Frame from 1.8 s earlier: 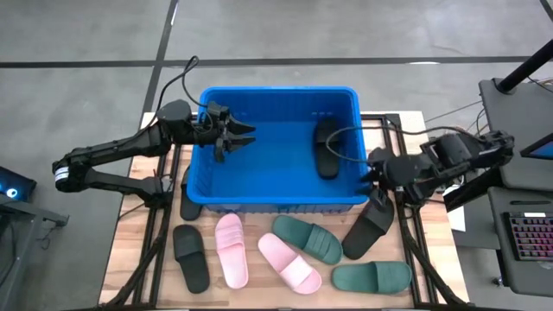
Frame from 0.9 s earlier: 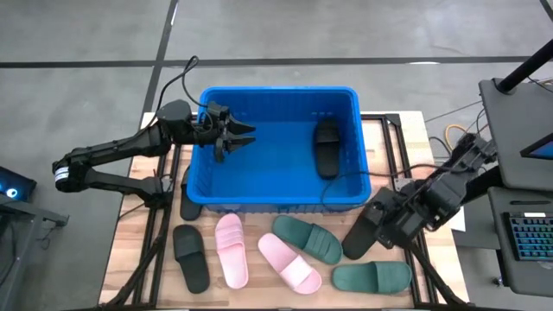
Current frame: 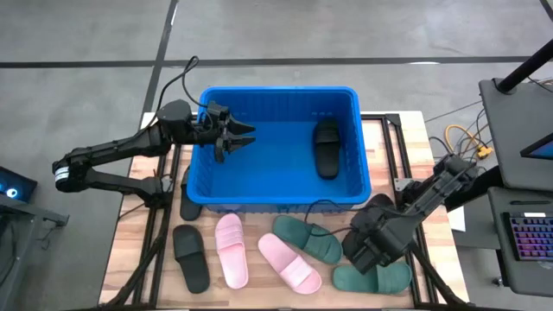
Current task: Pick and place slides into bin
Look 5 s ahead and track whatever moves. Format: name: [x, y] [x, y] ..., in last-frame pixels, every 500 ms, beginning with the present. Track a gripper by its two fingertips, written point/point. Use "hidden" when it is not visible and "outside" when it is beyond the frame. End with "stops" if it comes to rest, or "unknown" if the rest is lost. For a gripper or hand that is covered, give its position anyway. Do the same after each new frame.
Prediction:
black slide sandal: [368, 226] [368, 226] [368, 226] [368, 226] [368, 226] [368, 226] [366, 237] [363, 249] [357, 261] [347, 264] [331, 235]
robot's right gripper: [368, 241]/[378, 231] [373, 238]/[382, 228] [374, 231]/[382, 221] [379, 226]/[387, 217] [378, 227]/[384, 219] [380, 224]/[382, 222] [383, 223]/[383, 222] [380, 236]/[380, 235] [371, 248]/[371, 248] [350, 242]/[350, 241] [332, 214]/[332, 214]

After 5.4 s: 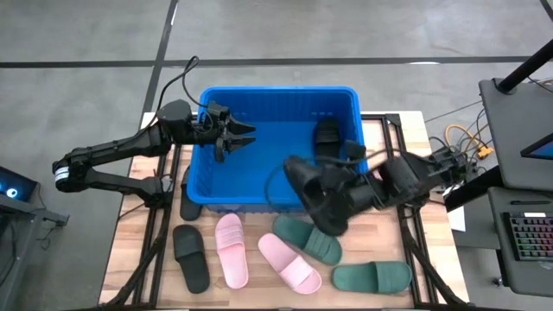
black slide sandal: [315, 195] [318, 155] [325, 139] [326, 138] [329, 139] [331, 139] [331, 140] [331, 141] stops
robot's right gripper: [323, 171]/[323, 171] [326, 127]/[326, 127] [328, 113]/[329, 113] [332, 121]/[332, 121] [332, 119]/[332, 119] [333, 124]/[333, 124] [333, 127]/[333, 127] [334, 132]/[334, 126] stops

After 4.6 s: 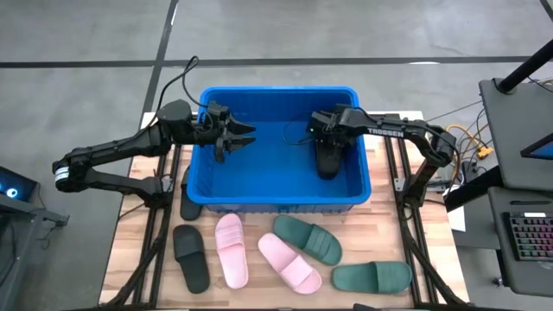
robot's right gripper: [336, 134]/[338, 127] [338, 136]/[340, 129] [341, 138]/[344, 131] [346, 131]/[351, 125] [342, 138]/[346, 133] [325, 156]/[327, 151] [328, 182]/[329, 179] [342, 216]/[343, 215] [385, 247]/[386, 246] [374, 270]/[380, 266] [370, 278]/[382, 269]

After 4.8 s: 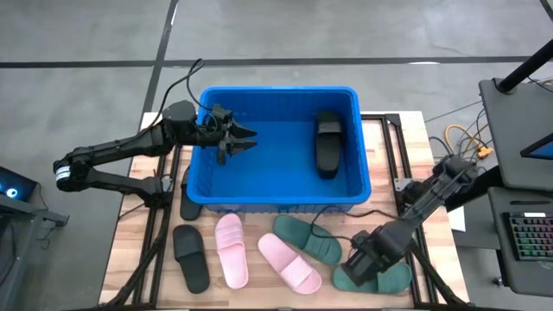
green slide sandal: [372, 277] [372, 277] [372, 277] [372, 277] [369, 276] [362, 271] [353, 264] [338, 226] [323, 182] [308, 150] [305, 134]
robot's left gripper: [256, 133]/[255, 142] [256, 133]/[255, 142] [256, 133]/[255, 142] [256, 133]/[255, 142] [256, 133]/[255, 142] [256, 133]/[255, 142] [256, 133]/[255, 142] [253, 132]/[253, 141] [240, 130]/[238, 140] [221, 125]/[219, 135] [230, 125]/[230, 135]
robot's right gripper: [371, 277]/[383, 270] [370, 277]/[382, 269] [373, 275]/[384, 267] [382, 273]/[390, 268] [386, 266]/[386, 266] [373, 260]/[374, 259] [347, 240]/[347, 240] [336, 197]/[337, 196] [319, 156]/[319, 156] [302, 123]/[302, 123] [299, 114]/[299, 113]

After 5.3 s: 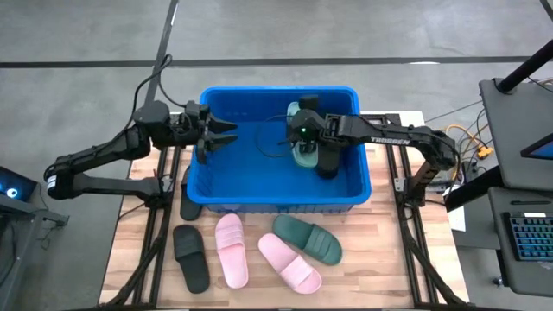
robot's right gripper: [297, 116]/[297, 116] [292, 121]/[292, 121] [289, 127]/[289, 126] [292, 129]/[292, 129] [294, 131]/[294, 131] [294, 127]/[294, 127] [295, 127]/[295, 127] [296, 132]/[295, 130] stops

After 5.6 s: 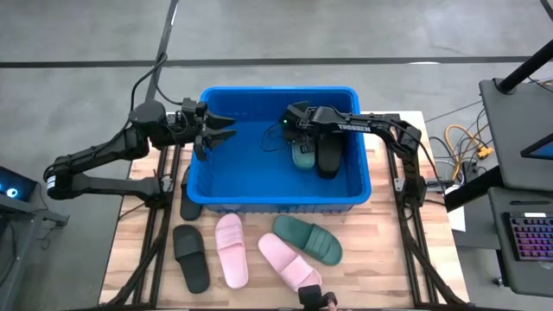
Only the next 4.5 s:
robot's left gripper: [234, 121]/[234, 130] [234, 121]/[234, 130] [234, 121]/[234, 130] [234, 122]/[234, 131] [234, 122]/[234, 131] [234, 122]/[234, 131] [228, 122]/[228, 132] [233, 125]/[233, 135] [239, 127]/[239, 137] [241, 128]/[242, 137]
robot's right gripper: [301, 128]/[301, 123] [303, 122]/[303, 121] [299, 123]/[299, 122] [300, 133]/[299, 125] [298, 136]/[298, 125] [292, 124]/[296, 113] [299, 118]/[309, 110] [316, 172]/[328, 167] [325, 226]/[338, 227] [323, 250]/[335, 251]

